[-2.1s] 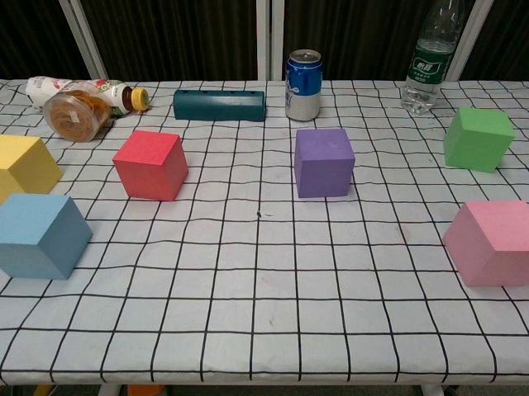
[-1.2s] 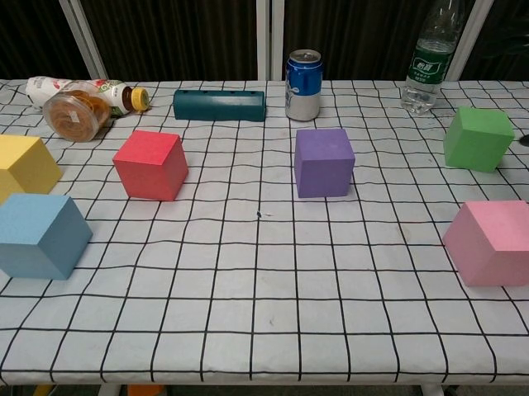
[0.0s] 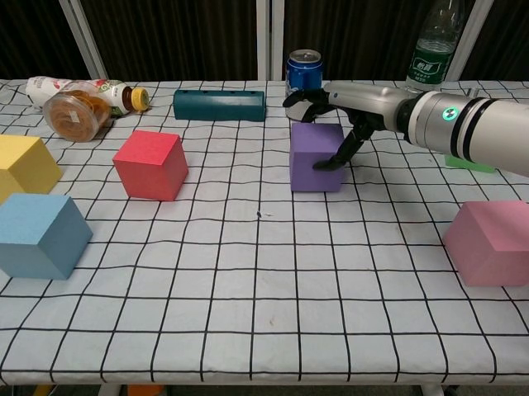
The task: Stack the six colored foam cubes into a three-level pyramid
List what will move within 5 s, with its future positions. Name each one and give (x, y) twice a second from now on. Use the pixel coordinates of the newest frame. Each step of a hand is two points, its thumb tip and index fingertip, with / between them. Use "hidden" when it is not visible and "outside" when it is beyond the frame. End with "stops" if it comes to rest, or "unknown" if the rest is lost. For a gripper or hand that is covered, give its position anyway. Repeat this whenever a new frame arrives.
purple foam cube: (317, 157) (288, 151) (280, 155) (278, 157) (278, 157) (278, 157) (278, 157) (278, 157) (278, 157) (278, 157) (282, 158)
red foam cube: (151, 165) (151, 165) (151, 165) (151, 165) (151, 165) (153, 164) (177, 151) (205, 151) (221, 153) (225, 155) (231, 157)
left robot hand: outside outside outside (2, 124)/(50, 56) (87, 163)/(139, 104) (125, 179)/(164, 128) (158, 167)/(180, 118) (188, 169)/(206, 120) (205, 171)/(223, 122) (210, 172)/(228, 123) (217, 174)/(237, 125)
right robot hand: (315, 167)/(284, 105) (283, 160)/(258, 96) (278, 165)/(253, 100) (406, 94)/(389, 27) (510, 75)/(515, 3) outside outside outside outside outside outside

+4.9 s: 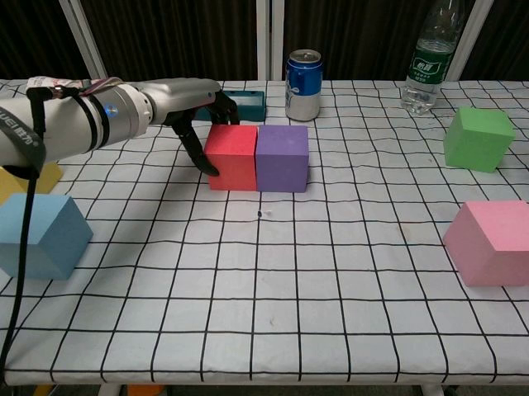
yellow foam cube: (21, 168) (21, 168) (21, 168) (21, 168) (21, 168) (21, 168) (24, 165) (58, 148) (135, 138) (146, 150) (152, 156)
left robot hand: (217, 174)/(236, 125) (218, 173)/(238, 125) (216, 178)/(245, 124) (185, 138)/(218, 74) (53, 139)/(89, 78) (4, 164)/(39, 109) (6, 180)/(46, 129) (51, 165)/(78, 115) (131, 153)/(156, 104) (132, 165)/(169, 113) (139, 170)/(167, 122)

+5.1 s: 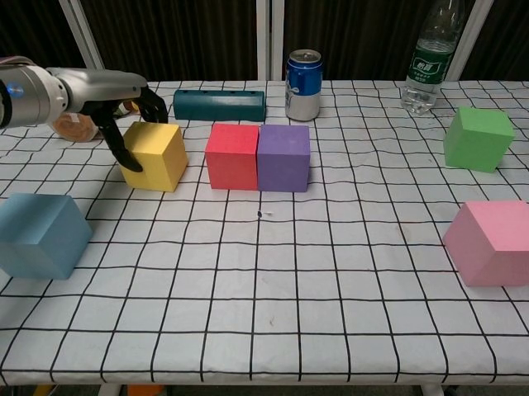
yellow foam cube: (152, 157) (167, 148) (176, 148) (181, 151) (184, 154) stops
left robot hand: (141, 170)/(164, 124) (158, 161)/(175, 115) (170, 162)/(187, 115) (177, 165)/(193, 118) (180, 167)/(196, 121) (182, 169)/(200, 121) (184, 171)/(208, 118) (175, 150)/(205, 90) (98, 95)/(125, 28) (10, 152)/(51, 91) (0, 212)/(54, 154)

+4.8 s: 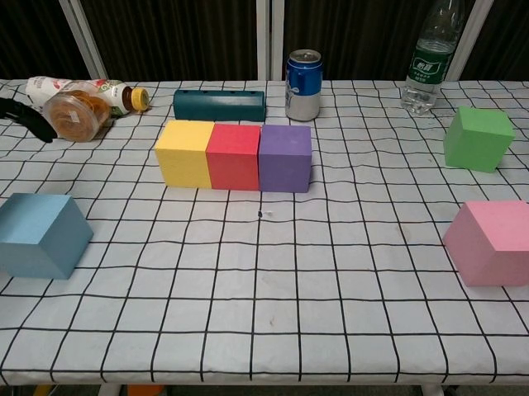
light blue foam cube: (37, 236) (37, 236) (41, 220) (93, 139) (175, 91) (200, 94) (207, 106) (211, 111) stops
left robot hand: (0, 194)/(53, 139) (0, 239)/(56, 177) (17, 239)/(59, 174) (76, 162)/(104, 94) (160, 109)/(184, 48) (189, 109)/(213, 52) (198, 119)/(221, 62) (203, 124)/(225, 69) (203, 129)/(229, 70) (191, 123)/(222, 51) (139, 86)/(161, 15)

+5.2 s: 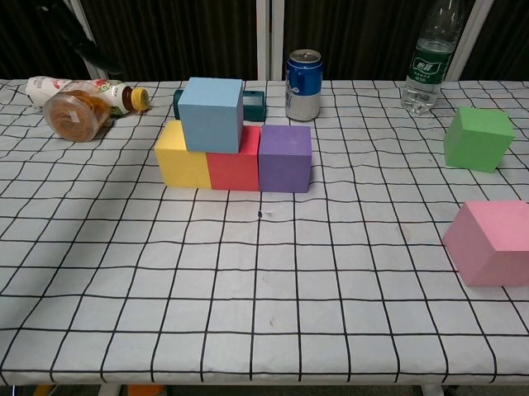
pink foam cube: (496, 243) (496, 243) (491, 233) (464, 195) (409, 136) (348, 97) (304, 99) (287, 104) (276, 109) (270, 112) (269, 113)
left robot hand: (119, 72)/(136, 0) (59, 98)/(87, 25) (34, 107)/(65, 28) (21, 114)/(52, 36) (19, 119)/(53, 40) (19, 120)/(54, 42) (20, 125)/(57, 47) (21, 132)/(60, 55) (20, 135)/(59, 58) (18, 136)/(57, 60) (16, 137)/(54, 61)
right robot hand: outside (527, 233)/(501, 138) (522, 247)/(468, 166) (489, 211)/(444, 151) (430, 145)/(392, 91) (364, 100)/(332, 53) (315, 103)/(286, 52) (296, 109)/(270, 47) (285, 114)/(261, 49) (279, 117)/(256, 52) (278, 119)/(255, 54)

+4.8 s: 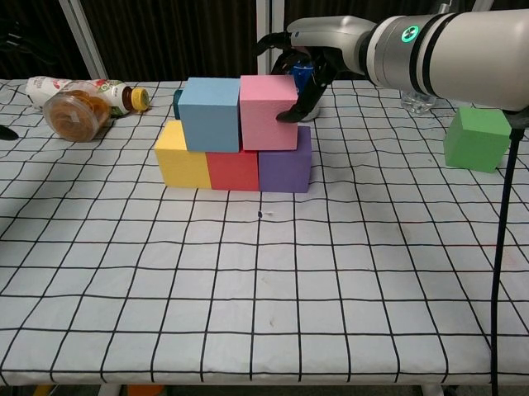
left robot hand: (17, 137)/(55, 61) (15, 137)/(53, 61) (15, 136)/(51, 60) (14, 134)/(51, 58) (12, 134)/(49, 58) (11, 134)/(47, 58) (10, 135)/(46, 59) (9, 133)/(45, 56) (2, 125)/(23, 45) outside outside
right robot hand: (278, 117)/(255, 52) (279, 121)/(256, 56) (282, 124)/(259, 57) (287, 122)/(264, 55) (282, 120)/(263, 53) (279, 119)/(262, 52) (279, 121)/(262, 55) (280, 123)/(262, 57) (384, 83)/(370, 25) (491, 116)/(473, 44) (504, 135)/(492, 62)

